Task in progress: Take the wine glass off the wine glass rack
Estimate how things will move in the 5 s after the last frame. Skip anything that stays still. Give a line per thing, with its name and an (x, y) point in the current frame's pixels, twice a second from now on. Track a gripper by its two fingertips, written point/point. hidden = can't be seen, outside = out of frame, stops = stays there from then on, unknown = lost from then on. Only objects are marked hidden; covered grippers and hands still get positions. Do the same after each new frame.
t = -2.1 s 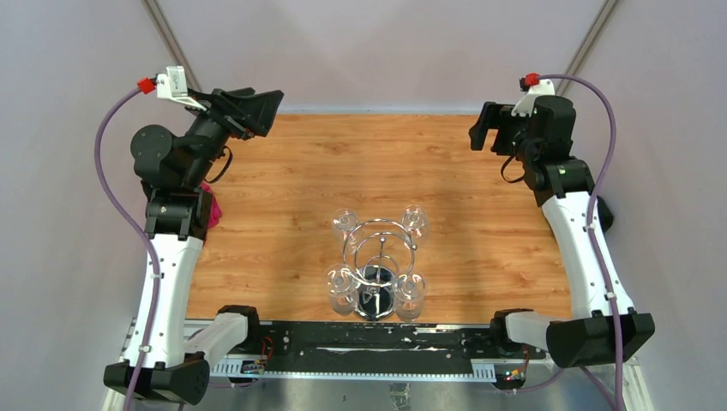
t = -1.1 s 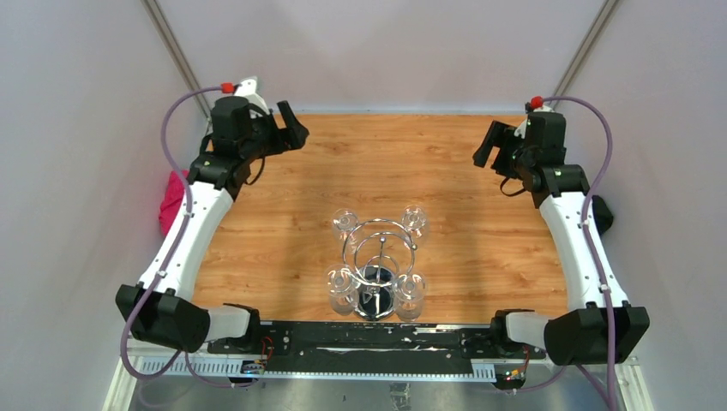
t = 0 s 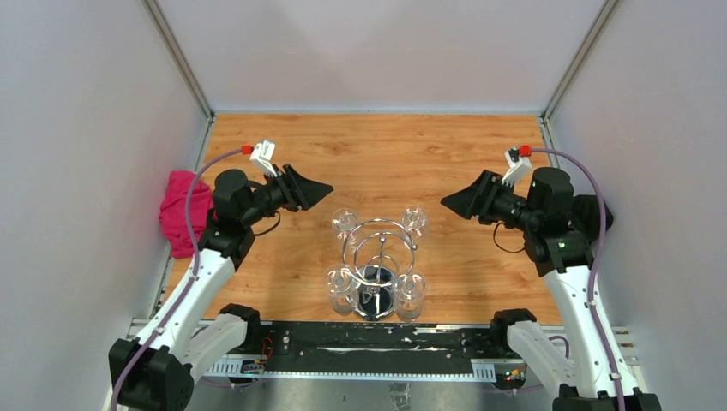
clear wine glass: (413, 225) (413, 225) (413, 225) (413, 225) (413, 225) (416, 225) (416, 224) (419, 220) (425, 216) (424, 196) (419, 163)
robot's left gripper: (320, 186)/(332, 186) (318, 197)/(331, 198) (317, 197)/(330, 198) (317, 197)/(330, 198) (317, 199)/(330, 199) (317, 199)/(330, 199) (317, 199)/(330, 200) (317, 200)/(331, 201) (317, 200)/(331, 202) (317, 200)/(332, 201) (322, 175)/(337, 175)
robot's right gripper: (442, 199)/(455, 202) (429, 211)/(437, 212) (420, 216)/(426, 217) (419, 213)/(422, 214) (419, 212)/(420, 213) (426, 212)/(427, 213) (423, 210)/(424, 211) (425, 206)/(425, 207) (430, 200)/(431, 201) (432, 191)/(433, 192) (433, 159)/(435, 160)

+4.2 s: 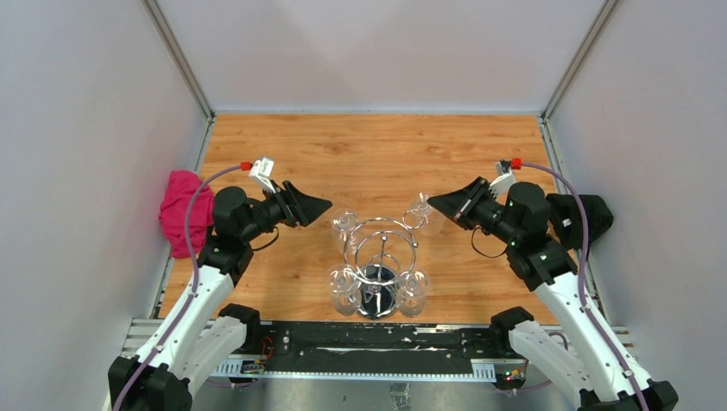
clear wine glass: (427, 215) (422, 182) (416, 149) (403, 122) (388, 104) (377, 108) (362, 110) (352, 111) (344, 113) (336, 119) (330, 115)
robot's left gripper: (317, 200)/(331, 202) (318, 193)/(334, 193) (334, 157)/(346, 159) (352, 131)/(350, 131) (355, 123)/(351, 124) (355, 119)/(351, 119) (359, 119)/(354, 120) (350, 121)/(348, 123) (345, 121)/(343, 122) (339, 124)/(338, 125) (331, 123)/(330, 124)
robot's right gripper: (430, 198)/(431, 199) (436, 177)/(437, 177) (425, 134)/(426, 135) (417, 102)/(417, 102) (403, 90)/(402, 91) (395, 93)/(394, 93) (382, 98)/(381, 99) (378, 99)/(377, 99) (371, 100)/(370, 101) (367, 108)/(356, 116) (375, 110)/(357, 125)

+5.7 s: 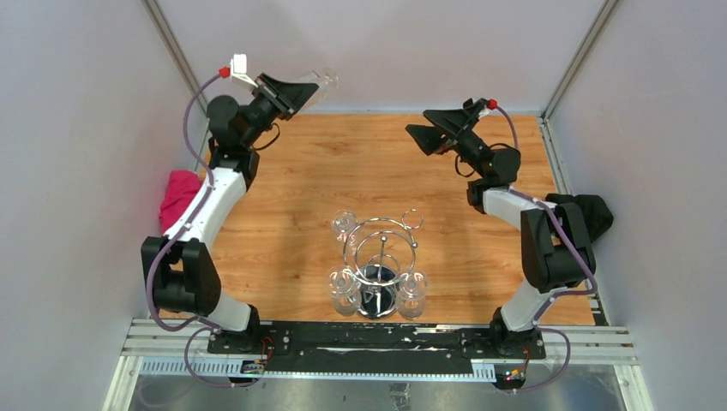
clear wine glass: (312, 87) (284, 80) (274, 109) (259, 138) (248, 158) (249, 162) stops
robot's left gripper: (313, 85)/(315, 83) (298, 81)/(302, 79) (282, 111)/(286, 110) (252, 138)/(257, 137) (254, 156)/(258, 154) (255, 161)/(259, 160) (256, 163)/(260, 162) (248, 166)/(258, 163) (231, 138)/(244, 134) (275, 130)/(287, 127) (310, 161)/(317, 158)
robot's right gripper: (424, 111)/(407, 125) (425, 123)/(429, 133) (433, 141)/(451, 147) (434, 143)/(452, 148) (433, 146)/(451, 152) (432, 147)/(451, 153) (431, 148)/(449, 155) (431, 149)/(448, 156) (429, 152)/(446, 159) stops

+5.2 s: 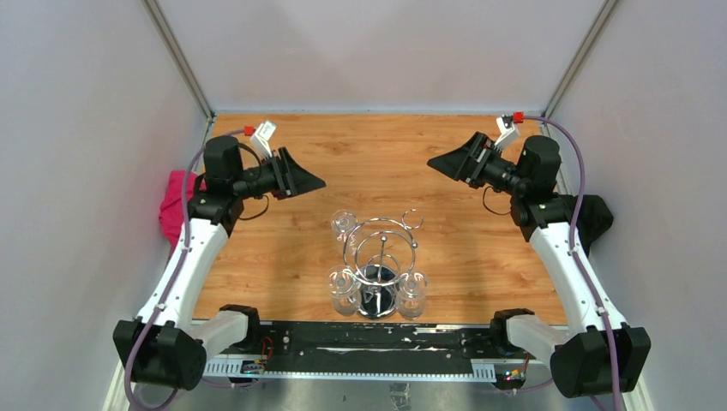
robot's left gripper: (318, 184)/(325, 182) (328, 215)/(335, 213) (327, 204)/(333, 202) (328, 205)/(334, 204) (334, 215)/(340, 214) (341, 218)/(345, 218) (345, 217)/(347, 217) (347, 216)/(351, 215) (349, 213)/(352, 213) (350, 207)/(352, 207) (351, 206)/(353, 205)

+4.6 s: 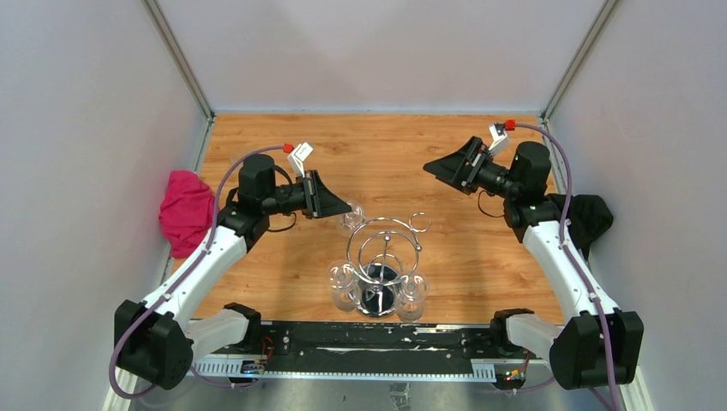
clear wine glass: (352, 219) (353, 216) (357, 212) (352, 204) (355, 155) (367, 124) (368, 122) (366, 117) (362, 115) (359, 110) (356, 106)
robot's left gripper: (350, 208)/(351, 208) (352, 205)/(353, 205) (354, 201)/(355, 201) (348, 191)/(350, 191) (346, 139)/(346, 138) (347, 110)/(345, 109) (347, 108)/(345, 107) (346, 103)/(344, 103) (342, 101)/(340, 101) (339, 98)/(337, 97) (333, 93)/(331, 92)
robot's right gripper: (425, 165)/(436, 174) (425, 166)/(436, 175) (425, 167)/(435, 177) (424, 167)/(435, 177) (422, 166)/(432, 177) (417, 143)/(419, 153) (407, 113)/(395, 119) (385, 122)/(378, 126) (378, 118)/(372, 121) (374, 114)/(369, 116) (368, 109)/(364, 110)

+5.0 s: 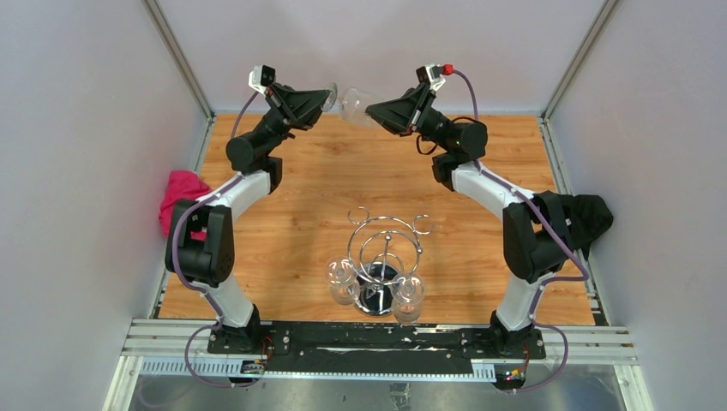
clear wine glass: (356, 106) (355, 105) (355, 104) (354, 104) (359, 117) (404, 107) (446, 113) (474, 130) (476, 138) (479, 150) (484, 154)
robot's left gripper: (333, 93)/(330, 92) (331, 90)/(328, 89) (331, 90)/(328, 89) (338, 94)/(325, 88) (338, 92)/(327, 86) (342, 88)/(339, 81) (320, 79)/(331, 72) (301, 119)/(317, 115) (287, 131)/(307, 130) (278, 140)/(299, 139) (279, 141)/(300, 140)
robot's right gripper: (367, 108)/(364, 110) (360, 105)/(357, 106) (359, 105)/(356, 106) (358, 106)/(355, 107) (365, 117)/(363, 117) (406, 104)/(406, 104) (445, 109)/(447, 110) (466, 126)/(470, 126) (467, 139)/(470, 139) (470, 150)/(474, 150) (472, 154)/(475, 154)

